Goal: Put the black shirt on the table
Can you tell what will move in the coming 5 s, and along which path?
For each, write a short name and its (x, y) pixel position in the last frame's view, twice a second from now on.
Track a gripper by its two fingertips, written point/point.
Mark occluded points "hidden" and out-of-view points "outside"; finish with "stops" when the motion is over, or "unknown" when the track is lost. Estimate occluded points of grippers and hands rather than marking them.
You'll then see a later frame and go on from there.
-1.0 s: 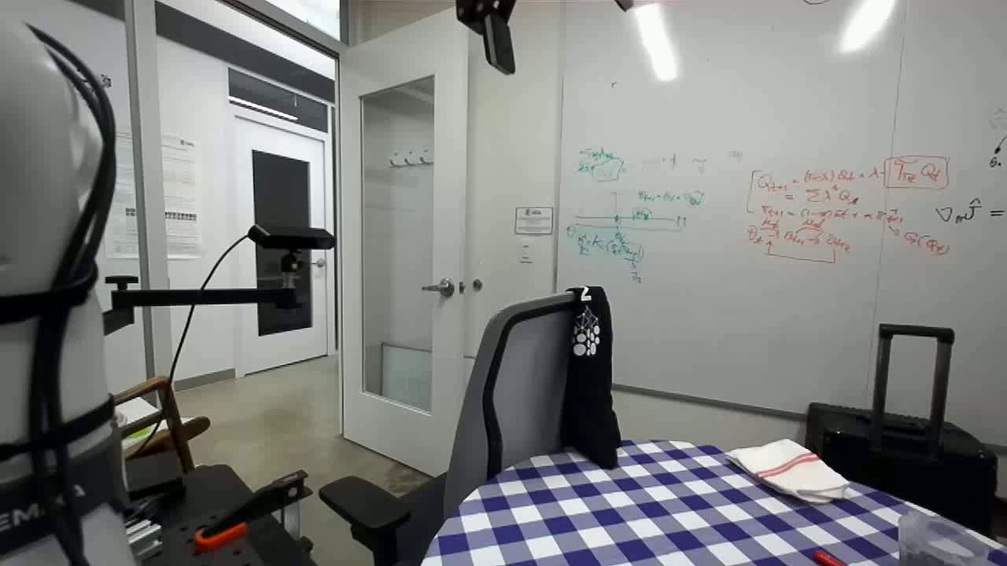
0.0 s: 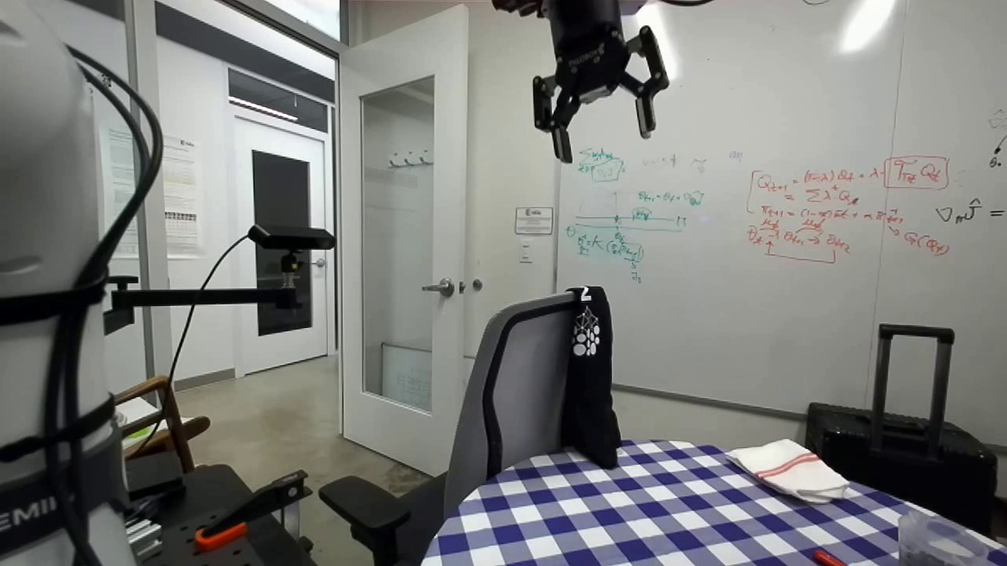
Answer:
gripper: (647, 135)/(573, 161) (632, 166)/(573, 175) (633, 163)/(574, 171) (629, 184)/(579, 187) (625, 238)/(590, 231) (620, 276)/(598, 258) (600, 268)/(593, 243) (595, 289)/(591, 263) (590, 302)/(588, 277) (586, 300)/(589, 277) (580, 301)/(587, 279)

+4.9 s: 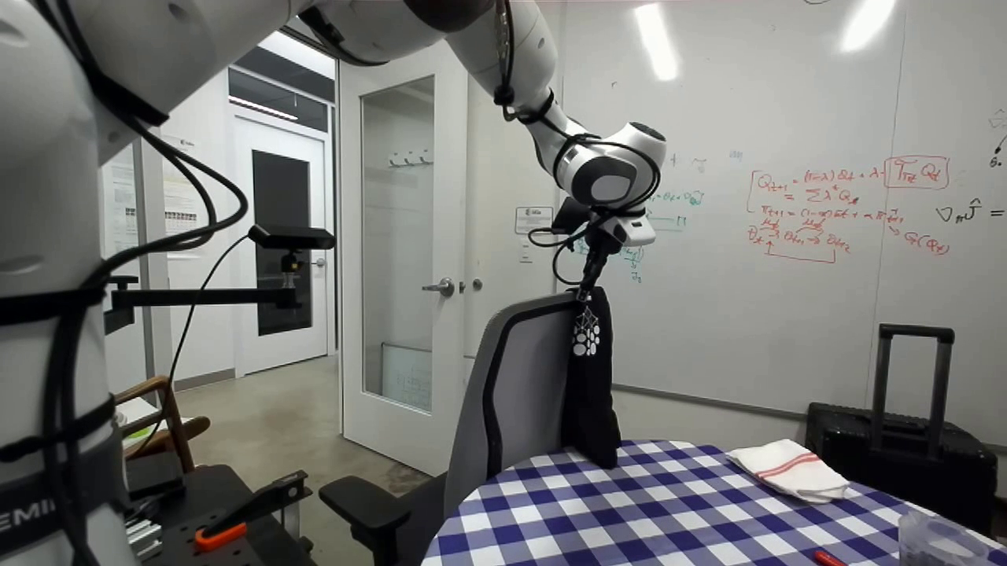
black shirt: (590, 373) (590, 373) (591, 371) (611, 355) (655, 313) (699, 310) (725, 330) (723, 345) (734, 453) (739, 512) (738, 514)
gripper: (581, 301)/(588, 279) (579, 301)/(584, 286) (587, 292)/(588, 290) (620, 272)/(620, 271) (679, 215)/(679, 214) (745, 186)/(744, 185) (766, 187)/(765, 186) (772, 196)/(771, 195) (806, 201)/(803, 200) (818, 197)/(797, 189) (786, 196)/(753, 185)

